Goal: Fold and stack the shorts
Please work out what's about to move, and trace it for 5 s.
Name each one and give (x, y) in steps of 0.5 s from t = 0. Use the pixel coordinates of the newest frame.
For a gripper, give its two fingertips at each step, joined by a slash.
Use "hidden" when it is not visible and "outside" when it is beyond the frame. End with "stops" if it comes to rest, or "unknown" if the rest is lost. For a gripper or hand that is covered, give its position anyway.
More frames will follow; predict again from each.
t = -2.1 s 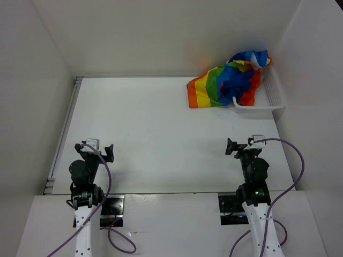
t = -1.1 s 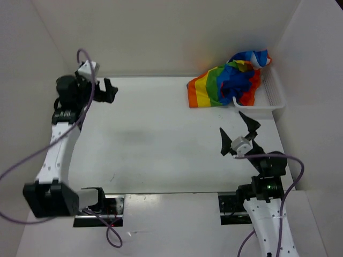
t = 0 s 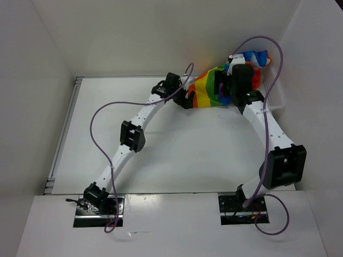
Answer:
rainbow striped shorts: (229, 82) (229, 82) (229, 82) (229, 82) (229, 82) (229, 83) (231, 73) (202, 73) (133, 103) (145, 87) (170, 59)
robot's left gripper: (184, 100)/(193, 106) (195, 103)/(198, 105) (194, 97)/(194, 97) (191, 79)/(199, 85) (188, 99)/(196, 104) (197, 106)/(197, 106) (201, 82)/(201, 82) (193, 4)/(193, 4) (143, 27)/(143, 27) (148, 24)/(148, 24) (156, 13)/(156, 13)
robot's right gripper: (217, 86)/(236, 85) (220, 81)/(239, 80) (229, 79)/(245, 79) (231, 79)/(250, 79) (227, 85)/(246, 83) (226, 85)/(245, 83) (229, 94)/(248, 91) (240, 83)/(261, 79) (205, 95)/(222, 82) (192, 98)/(206, 85) (186, 93)/(202, 82)

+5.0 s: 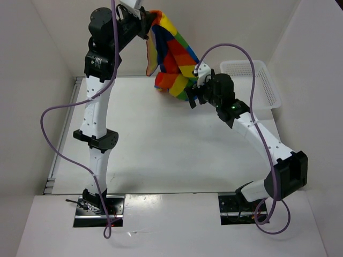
rainbow striped shorts: (171, 58) (159, 74) (159, 72) (163, 70) (158, 74) (155, 72) (153, 68) (154, 69) (154, 97) (143, 58) (153, 73)
robot's left gripper: (156, 13)/(156, 13) (158, 15)/(158, 15) (159, 18)/(159, 18) (157, 16)/(157, 16) (157, 14)/(157, 14) (154, 13)/(154, 13) (120, 9)/(120, 9) (101, 22)/(101, 22) (133, 110)/(133, 110) (83, 12)/(83, 12) (106, 43)/(106, 43)
robot's right gripper: (186, 95)/(202, 84) (193, 103)/(209, 93) (184, 115)/(196, 101) (194, 110)/(208, 98) (187, 110)/(199, 98) (181, 108)/(181, 108) (195, 67)/(195, 67) (203, 51)/(203, 51) (196, 124)/(196, 124) (193, 36)/(193, 36) (192, 83)/(192, 83)

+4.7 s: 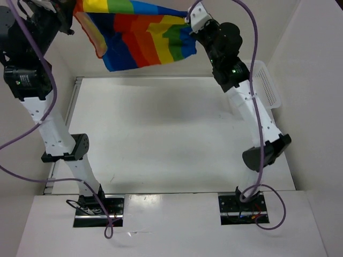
rainbow striped shorts: (138, 33) (162, 97) (165, 112) (163, 118) (160, 112) (160, 108) (161, 104) (160, 104) (158, 106) (156, 117) (157, 127)
robot's left gripper: outside (121, 98)/(121, 98) (124, 139)/(124, 139) (125, 88)/(125, 88) (132, 78)/(132, 78) (139, 76)/(139, 76) (129, 70)/(143, 73) (118, 98)/(132, 98) (128, 111)/(128, 111) (123, 128)/(123, 128) (114, 132)/(126, 132)
robot's right gripper: (202, 20)/(202, 20) (201, 125)/(201, 125) (205, 138)/(205, 138) (200, 138)/(200, 138) (201, 124)/(201, 124) (201, 112)/(202, 111) (195, 101)/(207, 97) (193, 123)/(206, 121) (195, 127)/(199, 127) (203, 131)/(203, 131) (198, 145)/(206, 132)

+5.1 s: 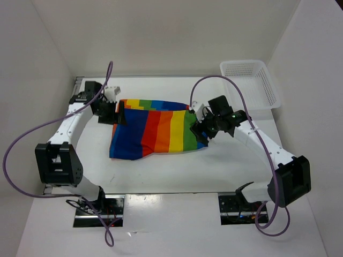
rainbow striped shorts: (157, 128) (157, 128) (157, 128) (157, 128) (157, 128) (158, 128) (156, 124) (154, 116) (151, 113) (149, 112) (148, 112)
robot's left gripper: (114, 124)/(127, 124) (123, 108)/(134, 108) (124, 104)/(135, 105) (122, 106)/(133, 107) (130, 111)/(130, 111) (129, 104)/(129, 104) (122, 94)/(122, 94) (122, 79)/(122, 79) (121, 86)/(121, 86) (120, 89)/(120, 89) (117, 88)/(118, 88)
robot's right gripper: (197, 141)/(205, 129) (199, 117)/(209, 110) (199, 116)/(206, 112) (198, 124)/(204, 120) (201, 123)/(202, 122) (205, 122)/(205, 122) (207, 121)/(207, 121) (204, 116)/(204, 116) (199, 109)/(200, 109) (195, 103)/(205, 99) (189, 115)/(201, 112)

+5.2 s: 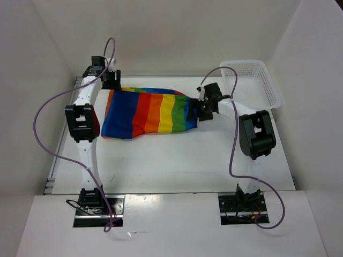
rainbow striped shorts: (148, 112) (148, 112) (150, 116) (157, 128) (163, 135) (165, 135) (167, 134) (166, 133) (165, 133) (165, 133) (161, 135)
robot's left gripper: (109, 88)/(120, 89) (105, 113)/(117, 113) (114, 117)/(114, 117) (123, 127)/(123, 127) (132, 111)/(141, 113) (171, 128)/(177, 132) (179, 126)/(185, 130) (145, 103)/(154, 106) (123, 129)/(133, 129) (131, 129)/(132, 129) (141, 127)/(141, 127)
robot's right gripper: (187, 120)/(199, 120) (187, 124)/(194, 126) (192, 126)/(192, 126) (210, 130)/(210, 130) (212, 134)/(212, 134) (213, 135)/(213, 135) (212, 124)/(212, 124) (212, 119)/(212, 119) (211, 119)/(211, 119) (207, 114)/(207, 114) (163, 130)/(163, 130)

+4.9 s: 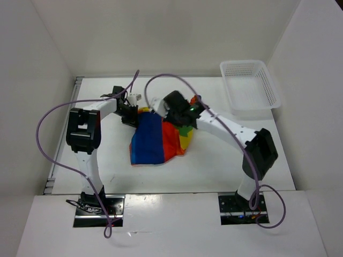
rainbow striped shorts: (163, 134) (154, 136) (147, 137) (140, 138) (139, 139) stops
robot's left gripper: (139, 127)/(139, 127) (142, 127)/(142, 127) (142, 127)/(142, 127) (137, 125)/(137, 125) (127, 120)/(133, 119) (128, 112)/(135, 112) (124, 130)/(132, 130) (122, 136)/(130, 135) (128, 140)/(129, 139) (122, 123)/(129, 122) (126, 127)/(131, 127)
robot's right gripper: (177, 119)/(177, 119) (144, 131)/(144, 131) (134, 125)/(134, 125) (127, 130)/(127, 130) (119, 143)/(120, 131) (147, 109)/(153, 101) (151, 114)/(159, 106) (149, 118)/(155, 112) (150, 121)/(150, 121) (151, 120)/(151, 120) (147, 117)/(147, 117)

